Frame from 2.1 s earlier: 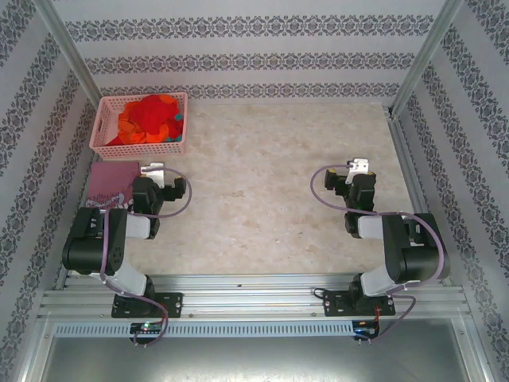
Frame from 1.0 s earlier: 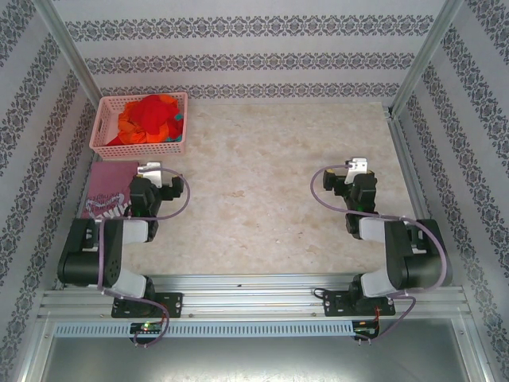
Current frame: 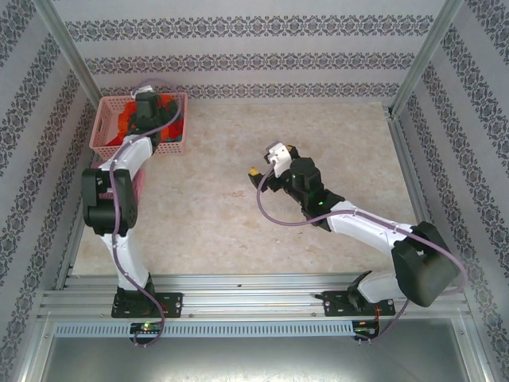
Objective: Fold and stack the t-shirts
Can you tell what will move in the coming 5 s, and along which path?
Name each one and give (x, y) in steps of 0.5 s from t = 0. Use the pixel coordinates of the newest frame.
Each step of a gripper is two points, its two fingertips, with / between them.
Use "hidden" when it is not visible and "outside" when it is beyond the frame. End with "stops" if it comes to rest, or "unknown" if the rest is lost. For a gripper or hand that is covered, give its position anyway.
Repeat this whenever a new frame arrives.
red t-shirt: (150, 115) (150, 115) (152, 107) (156, 107) (213, 92) (252, 164) (259, 179) stops
orange t-shirt: (146, 125) (146, 125) (148, 125) (145, 149) (143, 149) (141, 147) (141, 147) (140, 136) (140, 125) (139, 118) (139, 117)
robot's left gripper: (144, 115)/(169, 106) (151, 117)/(158, 113) (144, 89)/(144, 89) (152, 47)/(152, 47) (204, 29)/(205, 29) (201, 115)/(227, 114) (136, 179)/(159, 164) (159, 163)/(159, 163) (139, 86)/(139, 86) (135, 106)/(158, 92) (182, 159)/(208, 155)
robot's right gripper: (254, 168)/(279, 151) (249, 171)/(273, 154) (249, 172)/(273, 155) (247, 172)/(271, 156) (245, 170)/(269, 155) (239, 174)/(260, 157) (231, 175)/(251, 158) (231, 175)/(251, 157) (230, 175)/(250, 158) (243, 169)/(267, 159) (265, 163)/(283, 166)

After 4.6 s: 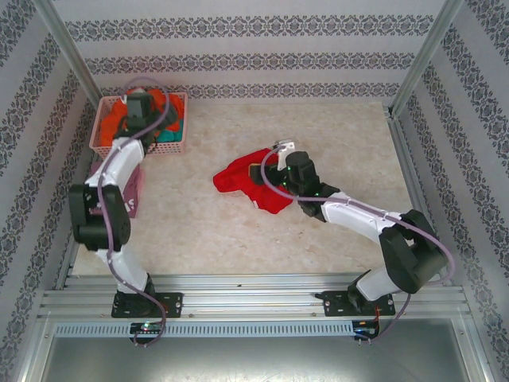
red t-shirt: (259, 179) (259, 179) (259, 179) (259, 179) (259, 179) (259, 179) (258, 164) (255, 155) (249, 129) (251, 126) (252, 144)
robot's left gripper: (142, 122)/(167, 110) (187, 173)/(213, 169) (203, 184)/(225, 178) (221, 184)/(221, 184) (222, 184)/(222, 184) (221, 182)/(221, 182) (217, 130)/(217, 130) (218, 99)/(218, 99) (214, 70)/(214, 70) (203, 42)/(203, 42) (189, 152)/(212, 147)
robot's right gripper: (253, 165)/(278, 160) (264, 162)/(278, 165) (263, 161)/(273, 163) (263, 165)/(275, 166) (235, 176)/(248, 170) (247, 172)/(247, 172) (261, 132)/(261, 132) (271, 116)/(271, 116) (270, 85)/(270, 85) (268, 58)/(268, 58) (277, 150)/(297, 147)

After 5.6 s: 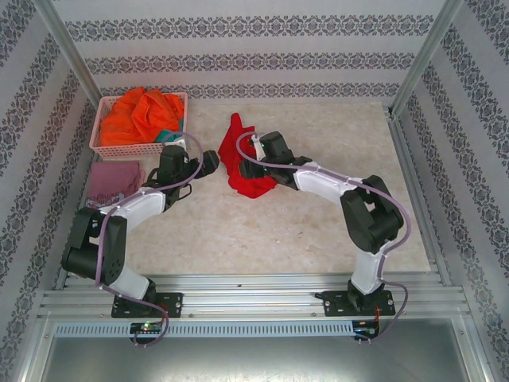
red t-shirt: (248, 161) (253, 163) (257, 165) (271, 169) (272, 170) (277, 160) (282, 146) (285, 132) (279, 136) (281, 166) (280, 181)
robot's left gripper: (191, 163)/(213, 156) (195, 159)/(217, 151) (224, 141)/(244, 135) (235, 156)/(247, 155) (237, 153)/(248, 152) (249, 153)/(259, 152) (253, 153)/(253, 153) (237, 69)/(237, 69) (198, 81)/(199, 80) (203, 106)/(203, 106) (188, 195)/(195, 191)
robot's right gripper: (244, 166)/(259, 162) (257, 170)/(257, 170) (287, 186)/(287, 186) (327, 185)/(327, 185) (322, 186)/(322, 186) (316, 187)/(316, 187) (316, 183)/(316, 183) (335, 119)/(335, 119) (372, 114)/(372, 114) (367, 118)/(367, 118) (341, 170)/(341, 170)

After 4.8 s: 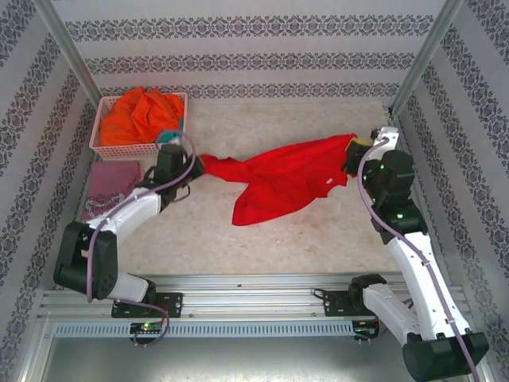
red t-shirt: (285, 177) (272, 187) (258, 197) (259, 198) (255, 200) (244, 204) (235, 207) (235, 205) (240, 197) (250, 191) (270, 185)
robot's left gripper: (199, 161)/(199, 161) (184, 190)/(207, 182) (216, 178)/(231, 177) (218, 192)/(225, 192) (198, 196)/(199, 195) (172, 233)/(177, 231) (157, 231)/(168, 219) (168, 219)/(174, 212) (171, 213)/(171, 213) (151, 151)/(151, 151) (138, 133)/(138, 133)
robot's right gripper: (354, 140)/(354, 140) (326, 189)/(326, 189) (322, 187)/(322, 187) (321, 187)/(321, 187) (321, 186)/(321, 186) (318, 184)/(318, 184) (315, 179)/(315, 179) (315, 179)/(315, 179) (315, 177)/(315, 177) (336, 113)/(336, 113) (371, 94)/(371, 94)

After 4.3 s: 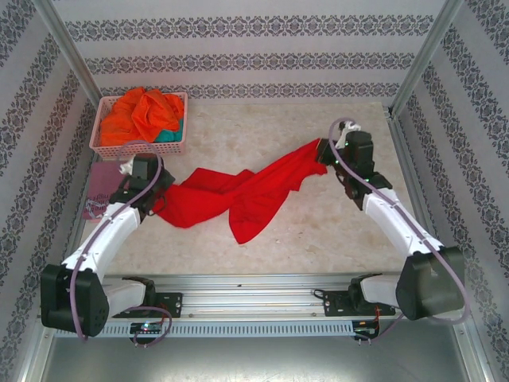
red t-shirt: (243, 193) (262, 187) (282, 182) (292, 178) (287, 177) (285, 176) (285, 176) (285, 176) (285, 176) (286, 175) (276, 168)
robot's left gripper: (162, 178)/(163, 178) (142, 135)/(142, 135) (150, 139)/(150, 139) (182, 184)/(182, 184) (175, 206)/(190, 191) (163, 192)/(174, 176) (175, 200)/(181, 189) (179, 194)/(180, 191) (179, 189)/(179, 189) (178, 189)/(178, 189) (176, 186)/(176, 186)
robot's right gripper: (322, 142)/(322, 142) (355, 98)/(355, 98) (377, 84)/(377, 84) (340, 98)/(340, 98) (320, 94)/(340, 99) (279, 171)/(299, 171) (276, 201)/(295, 203) (276, 207)/(294, 210) (281, 224)/(299, 226) (269, 229)/(286, 229) (289, 224)/(289, 224)

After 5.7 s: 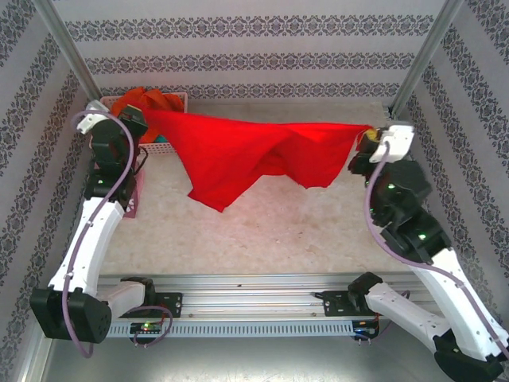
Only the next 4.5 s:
red t-shirt: (251, 151) (259, 157) (262, 143) (278, 40) (285, 127) (267, 170) (268, 172) stops
robot's left gripper: (131, 109)/(131, 109) (141, 86)/(141, 86) (171, 62)/(171, 62) outside (178, 116)/(179, 116) (183, 190)/(183, 190) (176, 202)/(177, 201) (163, 202)/(181, 185) (208, 181)/(230, 172) (212, 187)/(233, 177)
robot's right gripper: (371, 131)/(371, 131) (379, 91)/(379, 91) (362, 64)/(362, 64) outside (365, 114)/(365, 114) (331, 217)/(331, 217) (330, 237)/(330, 237) (331, 227)/(347, 240) (322, 151)/(333, 156) (316, 123)/(322, 127)

